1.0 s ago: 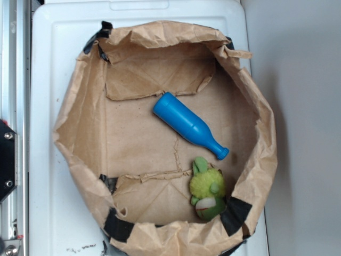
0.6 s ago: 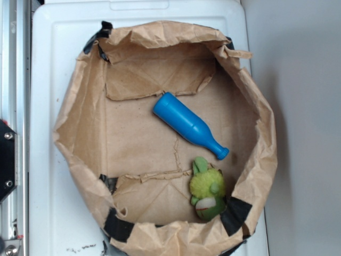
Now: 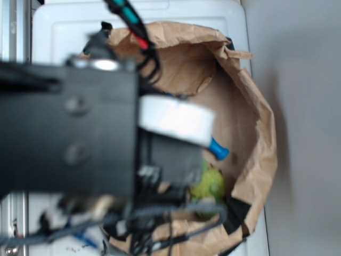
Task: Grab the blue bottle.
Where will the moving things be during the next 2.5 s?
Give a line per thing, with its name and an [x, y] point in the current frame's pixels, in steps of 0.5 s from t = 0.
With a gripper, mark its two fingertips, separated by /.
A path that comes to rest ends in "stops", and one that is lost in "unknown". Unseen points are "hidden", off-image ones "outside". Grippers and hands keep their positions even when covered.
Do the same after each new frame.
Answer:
blue plastic bottle: [188, 124] [188, 124] [188, 124] [190, 120] [192, 117] [190, 121]
black robot gripper: [136, 205]/[141, 155] [163, 163]/[168, 112] [169, 155]/[174, 104] [178, 147]/[183, 103] [187, 139]/[192, 102] [188, 139]/[193, 106]

